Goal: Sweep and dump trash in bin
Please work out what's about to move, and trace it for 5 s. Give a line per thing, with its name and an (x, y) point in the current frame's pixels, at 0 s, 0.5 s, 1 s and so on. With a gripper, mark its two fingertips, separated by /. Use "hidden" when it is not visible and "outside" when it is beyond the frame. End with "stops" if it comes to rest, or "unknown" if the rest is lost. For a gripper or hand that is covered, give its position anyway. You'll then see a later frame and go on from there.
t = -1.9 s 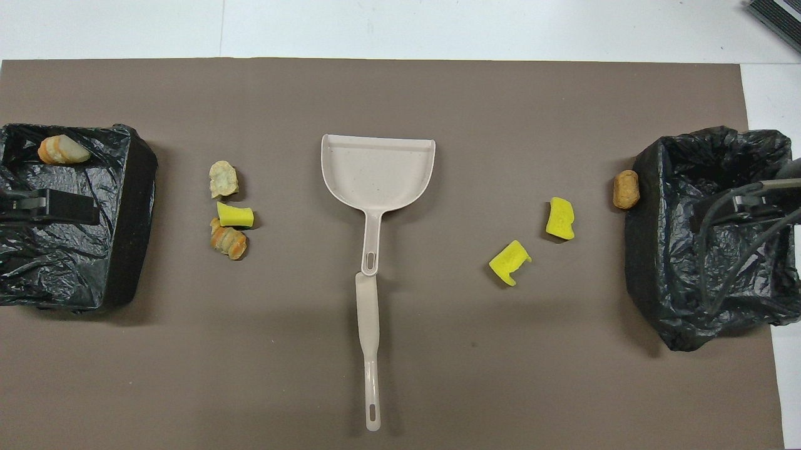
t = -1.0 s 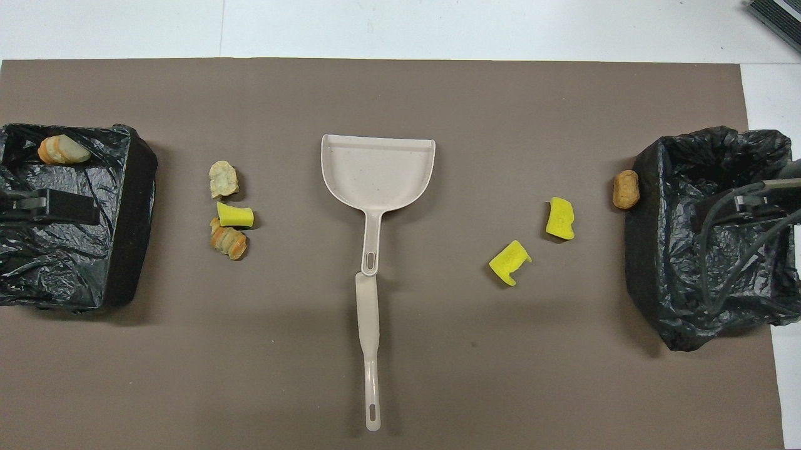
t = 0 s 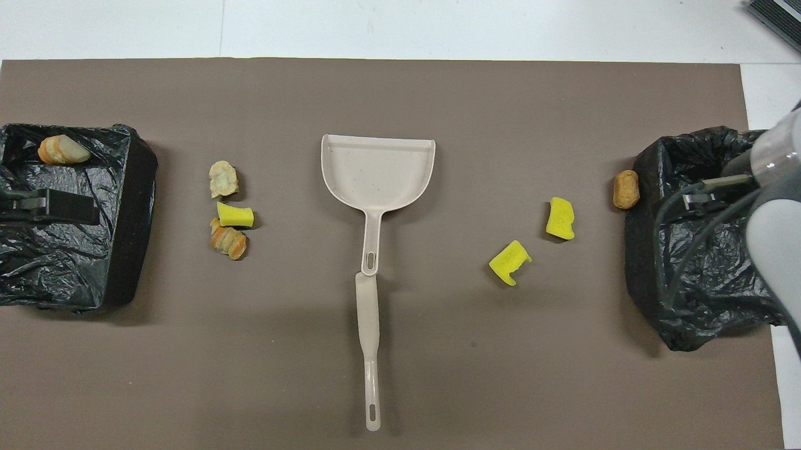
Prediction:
beige dustpan: (377, 185) (377, 185) (377, 185) (377, 185) (379, 185) (384, 185) (387, 185) (389, 183) (409, 164) (445, 150) (488, 147)
robot's right gripper: (717, 215)/(653, 222) (616, 196)/(561, 207) (528, 200)/(477, 204) (438, 226)/(392, 217) (396, 244)/(352, 235) (383, 242)/(365, 238) (389, 244)/(365, 238) (389, 240)/(373, 238) (429, 219)/(412, 219) (509, 204)/(491, 209) (545, 199)/(532, 210)

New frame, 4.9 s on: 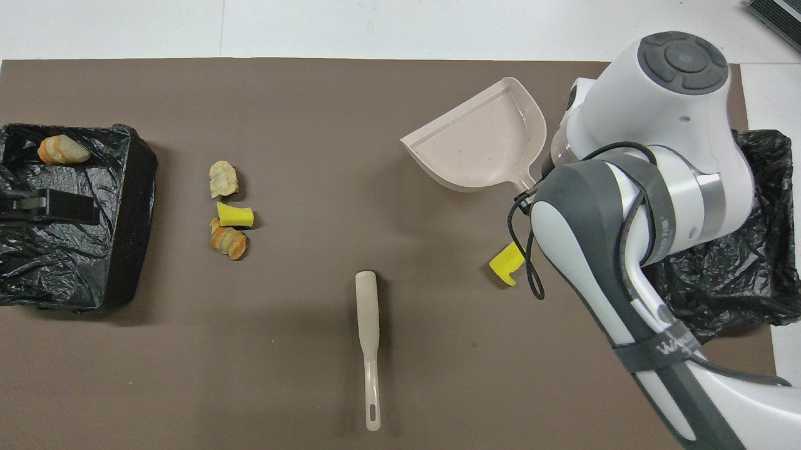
beige dustpan: (484, 144) (499, 156) (513, 172) (523, 193) (515, 214) (502, 232) (496, 236) (495, 237) (481, 244) (444, 258) (428, 257)
beige hand brush: (369, 345) (369, 345) (369, 345) (369, 345) (369, 345) (369, 345) (362, 347) (332, 339) (248, 293) (184, 251) (222, 255)
yellow sponge piece: (234, 215) (234, 215) (234, 215) (234, 215) (234, 215) (234, 215) (234, 215) (234, 215) (234, 215) (234, 215) (256, 219)
orange striped croissant piece: (228, 240) (228, 240) hidden hidden (228, 240) (228, 240) (228, 240) (228, 240) (228, 240) (228, 240) (253, 250)
robot's left gripper: (91, 215)/(18, 220) (91, 215)/(18, 220) (166, 237)/(97, 242) (305, 311)/(246, 316) (382, 356)/(334, 359) (390, 370)/(343, 372) (376, 372)/(363, 373) (348, 369)/(335, 370) (261, 321)/(246, 324) (193, 278)/(179, 280) (223, 279)/(211, 282)
robot's right gripper: (544, 198)/(530, 208) (559, 199)/(548, 212) (601, 191)/(595, 206) (602, 191)/(601, 208) (591, 200)/(593, 217) (570, 205)/(574, 222) (572, 205)/(576, 222) (572, 206)/(576, 223) (557, 209)/(562, 226) (509, 229)/(513, 245) (492, 235)/(493, 251)

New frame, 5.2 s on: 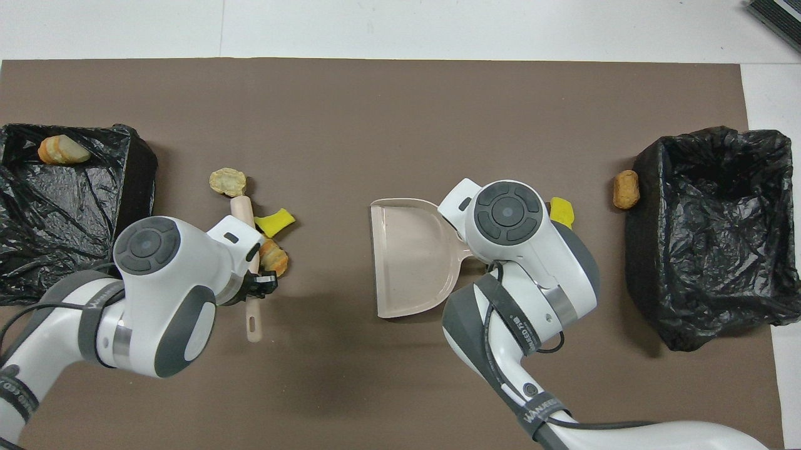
beige hand brush: (248, 264) (329, 289) (362, 301) (345, 300) (193, 221) (194, 216) (277, 250) (346, 287) (320, 300) (285, 263) (282, 214)
pale bread piece: (228, 183) (228, 184) (228, 184) (228, 184) (228, 184) (238, 185) (311, 192) (350, 205) stops
yellow sponge piece: (274, 222) (356, 230) (386, 229) (388, 229) (388, 229) (388, 229) (388, 229) (390, 229) (404, 238) (405, 239) (413, 231)
orange striped croissant piece: (273, 257) (355, 277) (418, 281) (422, 280) (422, 280) (422, 280) (422, 280) (422, 280) (422, 280) (422, 280) (426, 273)
robot's left gripper: (263, 290)/(251, 292) (339, 313)/(327, 315) (376, 328)/(363, 329) (293, 303)/(279, 305) (200, 247)/(185, 249) (217, 253)/(204, 253) (284, 276)/(272, 275) (351, 317)/(339, 314) (322, 332)/(310, 327) (267, 250)/(254, 245) (302, 252)/(291, 246)

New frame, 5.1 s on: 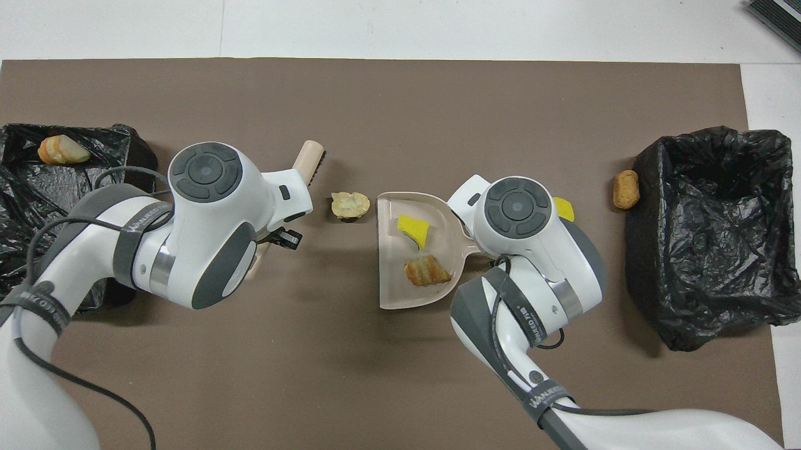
beige dustpan: (428, 249) (428, 245) (426, 252) (424, 257) (422, 248) (434, 228) (483, 190) (546, 177) (669, 167) (745, 199) (789, 223)
beige hand brush: (283, 206) (325, 243) (340, 266) (351, 282) (331, 344) (351, 371) (376, 380) stops
pale bread piece: (350, 205) (363, 220) (369, 235) (391, 257) (396, 247) (408, 225) (460, 187) (525, 174) (646, 165) (723, 195) (754, 219)
yellow sponge piece: (414, 230) (414, 226) (412, 233) (430, 239) (435, 232) (446, 215) (496, 179) (558, 167) (681, 161) (761, 190) (800, 204)
orange striped croissant piece: (427, 271) (428, 268) (427, 273) (425, 278) (424, 270) (433, 253) (479, 219) (541, 207) (658, 201) (738, 229) (785, 248)
robot's left gripper: (310, 259)/(299, 253) (323, 277)/(312, 273) (363, 311)/(351, 308) (346, 319)/(333, 317) (334, 371)/(319, 372) (372, 408)/(358, 409) (385, 407)/(372, 409) (387, 403)/(374, 405) (387, 384)/(352, 392) (355, 333)/(308, 348) (287, 294)/(236, 307)
robot's right gripper: (501, 227)/(502, 242) (492, 233)/(493, 248) (488, 233)/(490, 248) (485, 234)/(487, 249) (489, 232)/(491, 247) (503, 208)/(504, 223) (564, 182)/(564, 199) (671, 175)/(670, 192) (760, 177)/(758, 195) outside outside

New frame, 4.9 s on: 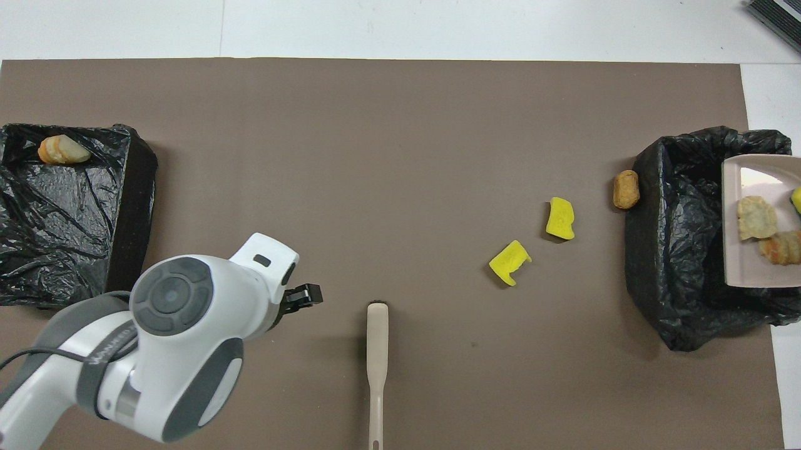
beige dustpan: (789, 221) (791, 233) (793, 241) hidden (798, 219) (791, 222) (699, 203) (606, 183) (503, 167) (434, 168) (401, 161)
pale bread piece: (756, 217) (740, 228) (728, 236) (728, 236) (728, 236) (728, 236) hidden hidden (728, 236) stops
yellow sponge piece: (800, 204) (800, 208) (800, 211) (768, 228) (768, 228) hidden hidden hidden (768, 228) stops
orange striped croissant piece: (785, 248) (790, 255) (795, 260) (742, 259) (742, 259) (742, 259) hidden hidden (742, 259) stops
robot's left gripper: (299, 296)/(248, 311) (213, 284)/(159, 290) (127, 267)/(66, 266) (76, 254)/(4, 249) (132, 240)/(65, 231) (120, 201)/(46, 193) (97, 205)/(23, 200) (129, 213)/(59, 206) (124, 213)/(53, 207) stops
robot's right gripper: outside outside outside outside outside outside (755, 191)/(751, 210) (639, 211)/(628, 224) (534, 230)/(518, 234) (448, 231)/(432, 231) (397, 221)/(382, 220)

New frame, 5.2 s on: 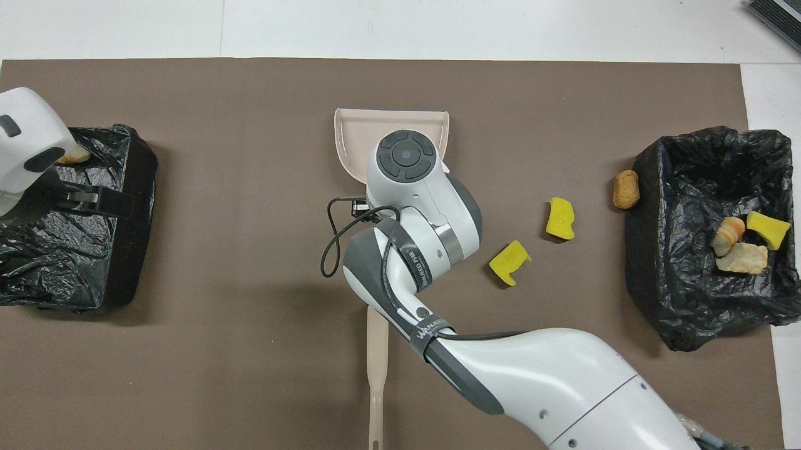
beige hand brush: (377, 374) (377, 374) (377, 374) (377, 374) (377, 374) (377, 374) (379, 374) (381, 375) (382, 376) (453, 336) (497, 302)
robot's left gripper: (123, 209)/(52, 202) (131, 180)/(63, 174) (175, 141)/(114, 143) (182, 134)/(121, 137) (184, 134)/(123, 136) (191, 135)/(130, 137) (191, 135)/(130, 138) (191, 135)/(130, 138) (192, 132)/(131, 137) (282, 144)/(226, 153) (388, 178)/(338, 185)
robot's right gripper: (396, 221)/(378, 220) (413, 227)/(366, 226) (437, 264)/(386, 266) (449, 327)/(396, 332) (426, 385)/(377, 386) (400, 406)/(362, 405) (387, 410)/(371, 409) (384, 409)/(371, 409) (422, 390)/(408, 388) (494, 339)/(479, 337) (589, 280)/(575, 280)

